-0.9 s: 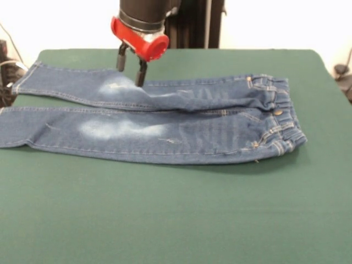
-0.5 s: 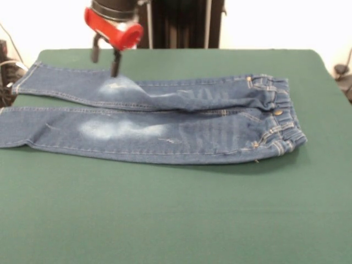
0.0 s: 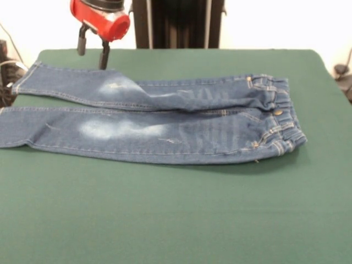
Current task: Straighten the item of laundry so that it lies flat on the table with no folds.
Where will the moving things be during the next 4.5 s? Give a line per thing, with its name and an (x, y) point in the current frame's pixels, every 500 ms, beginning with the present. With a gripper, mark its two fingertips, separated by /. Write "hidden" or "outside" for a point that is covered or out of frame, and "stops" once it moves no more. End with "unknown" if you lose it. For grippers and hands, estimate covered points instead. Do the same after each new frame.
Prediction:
gripper: (100, 69)/(85, 58) (136, 80)/(119, 70) (180, 93)/(163, 84) (224, 109)/(208, 99) (239, 118)/(228, 106) (237, 119)/(229, 107) (237, 124)/(230, 112) (238, 124)/(232, 112) (238, 124)/(232, 112) (242, 125)/(236, 112)

